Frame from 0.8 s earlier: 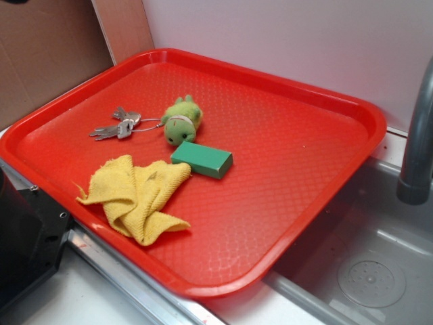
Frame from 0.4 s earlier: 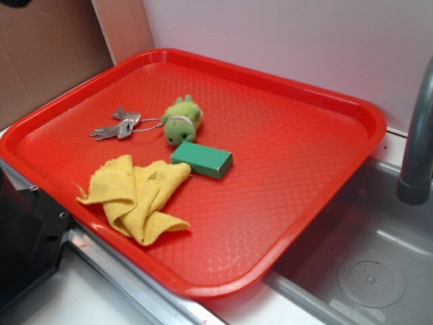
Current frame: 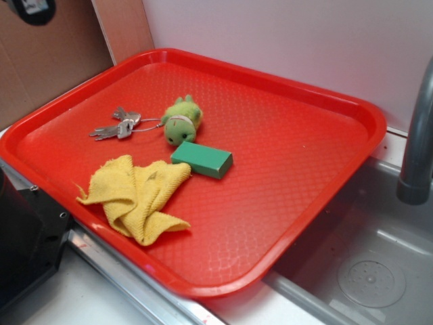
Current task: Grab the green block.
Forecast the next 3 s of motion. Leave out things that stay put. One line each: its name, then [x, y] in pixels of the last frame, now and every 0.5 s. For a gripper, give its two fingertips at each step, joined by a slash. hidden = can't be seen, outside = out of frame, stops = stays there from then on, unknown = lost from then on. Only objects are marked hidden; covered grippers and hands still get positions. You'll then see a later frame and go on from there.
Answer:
green block: [202, 160] [202, 160] [202, 160] [202, 160] [201, 161] [187, 164] [154, 95]
robot's right gripper: [19, 1]/[44, 17] [100, 41]/[88, 65] [179, 89]/[150, 121] [200, 135]/[167, 164] [218, 157]/[189, 187] [204, 163]/[183, 188] [162, 100]/[158, 119]

